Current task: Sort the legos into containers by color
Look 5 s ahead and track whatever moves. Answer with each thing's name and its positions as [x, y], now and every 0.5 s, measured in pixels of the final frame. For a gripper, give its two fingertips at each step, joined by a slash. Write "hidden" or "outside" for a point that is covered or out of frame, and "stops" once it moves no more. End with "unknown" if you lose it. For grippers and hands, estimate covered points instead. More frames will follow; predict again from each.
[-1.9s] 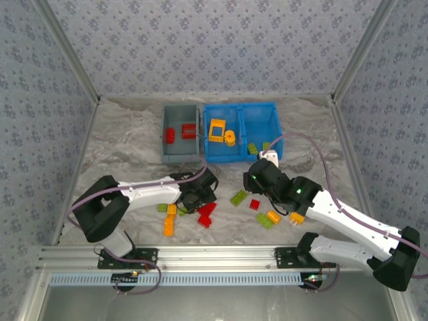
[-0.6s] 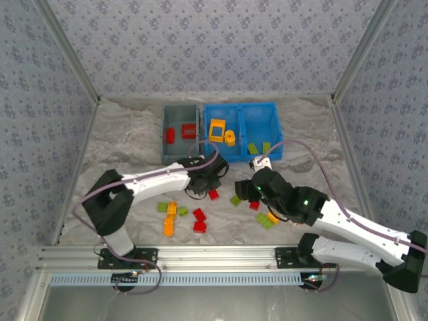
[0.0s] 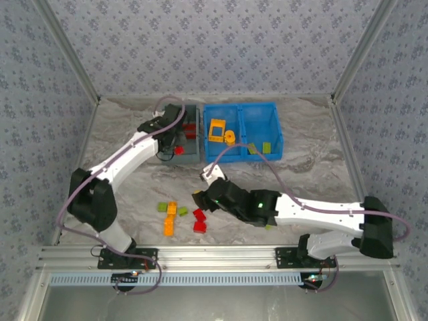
long red lego brick: [178, 147] [187, 143] stops
long orange lego brick: [169, 226] [169, 226] [169, 226] [169, 226] [169, 226] [169, 226] [181, 209] [196, 188] [214, 164] [224, 149] [222, 147]
robot's left gripper: [171, 141]/[178, 139] [180, 139]/[188, 137] [174, 135]/[187, 131] [132, 163]/[149, 156] [115, 206]/[133, 198] [115, 209]/[133, 200] [111, 219]/[129, 210] [121, 214]/[138, 206] [149, 192]/[162, 184] [173, 195]/[189, 191] [176, 220]/[195, 221]
robot's right gripper: [197, 192]/[212, 181] [190, 191]/[206, 181] [188, 192]/[204, 182] [159, 214]/[174, 207] [162, 228]/[178, 223] [161, 227]/[177, 224] [166, 224]/[177, 222] [172, 215]/[180, 214] [215, 155]/[222, 155] [219, 147]/[226, 147] [217, 141]/[230, 141]

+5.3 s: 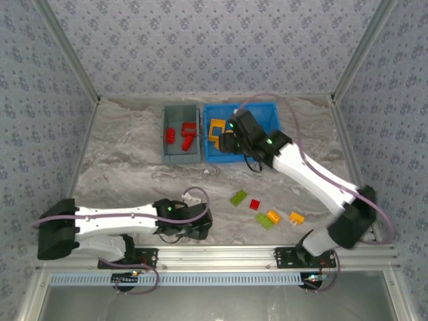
robot's left gripper: [182, 225]/[202, 229] [189, 225]/[207, 229] [194, 224]/[204, 226] [182, 184]/[193, 184] [168, 150]/[178, 149] [169, 148]/[182, 148] [169, 134]/[188, 132] [111, 168]/[132, 160] [91, 212]/[107, 201] [92, 214]/[108, 202] [98, 212]/[115, 201]
robot's right gripper: [224, 142]/[239, 141] [240, 179]/[256, 178] [241, 181]/[258, 180] [227, 189]/[243, 184] [194, 195]/[211, 188] [185, 198]/[202, 190] [171, 205]/[188, 194] [156, 215]/[172, 199] [158, 211]/[167, 194] [161, 211]/[166, 199] [163, 201]/[167, 194]

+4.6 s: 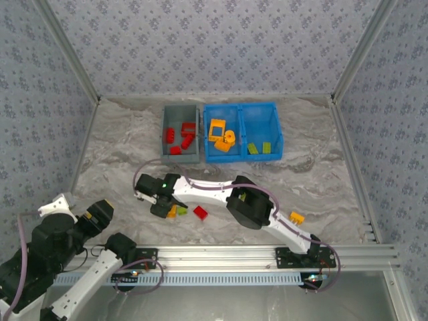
robot's left gripper: [92, 214]/[108, 202] [105, 207]/[122, 198] [162, 190]/[179, 186] [229, 184]/[250, 192] [233, 186]/[254, 194] [192, 201]/[213, 198] [196, 217]/[211, 205] [196, 218]/[207, 208] [198, 214]/[204, 209] [172, 157]/[178, 153] [174, 140]/[182, 137]
robot's right gripper: [161, 210]/[166, 200] [166, 192]/[171, 185] [252, 142]/[260, 142] [261, 143]/[268, 144] [257, 145]/[268, 147] [249, 127]/[265, 128] [242, 188]/[257, 181] [242, 189]/[258, 182] [240, 188]/[256, 181] [211, 192]/[228, 183] [199, 187]/[216, 179]

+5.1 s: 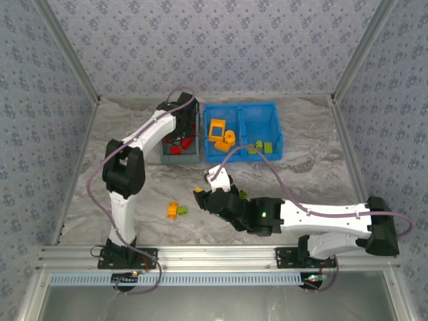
small green lego brick: [183, 211] [183, 211] hidden hidden hidden hidden hidden hidden [266, 138] stops
robot's left gripper: [175, 138]/[183, 136] [171, 139]/[183, 136] [150, 141]/[168, 133] [143, 198]/[157, 192] [141, 208]/[156, 201] [166, 199]/[179, 193] [212, 186]/[229, 188] [230, 180]/[249, 186] [206, 186]/[226, 191] [214, 190]/[231, 197] [232, 192]/[245, 199]
robot's right gripper: [199, 187]/[216, 179] [198, 190]/[215, 181] [184, 223]/[195, 205] [182, 214]/[189, 199] [181, 211]/[184, 205] [218, 174]/[223, 170] [261, 135]/[266, 135] [257, 131]/[265, 132] [255, 126]/[265, 127] [267, 147]/[280, 148] [281, 170]/[296, 172]

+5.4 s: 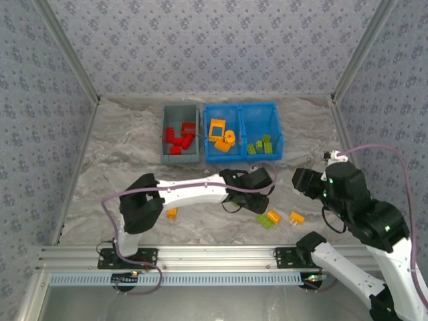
robot's left gripper: [249, 201]/[261, 206] [250, 204]/[263, 208] [249, 202]/[261, 207] [252, 204]/[259, 206] [234, 172]/[240, 173] [176, 141]/[182, 139] [185, 140]/[190, 138] [183, 142]/[192, 138] [166, 133]/[177, 127] [123, 167]/[139, 159] [123, 183]/[139, 176]
robot's right gripper: [297, 172]/[312, 176] [299, 172]/[315, 175] [297, 173]/[313, 176] [294, 183]/[308, 188] [283, 175]/[298, 177] [217, 182]/[232, 176] [193, 187]/[208, 178] [190, 188]/[205, 179] [181, 201]/[196, 191] [169, 211]/[186, 205] [168, 212]/[184, 209]

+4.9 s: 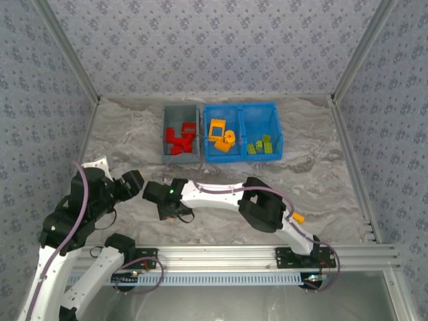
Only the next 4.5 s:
orange lego brick: [173, 210] hidden hidden hidden [215, 148] stops
robot's left gripper: [123, 182]/[139, 175] [125, 187]/[140, 180] [167, 184]/[179, 181] [191, 188]/[206, 189] [187, 185]/[202, 186] [194, 187]/[209, 188] [234, 193]/[248, 200] [265, 213]/[280, 229] [267, 213]/[282, 228] [268, 212]/[275, 219]
robot's right gripper: [167, 212]/[184, 209] [177, 208]/[184, 207] [231, 156]/[240, 157] [222, 144]/[230, 144] [216, 146]/[227, 146] [220, 131]/[233, 131] [271, 158]/[286, 160] [303, 171]/[322, 176] [311, 174]/[330, 179] [305, 177]/[324, 181]

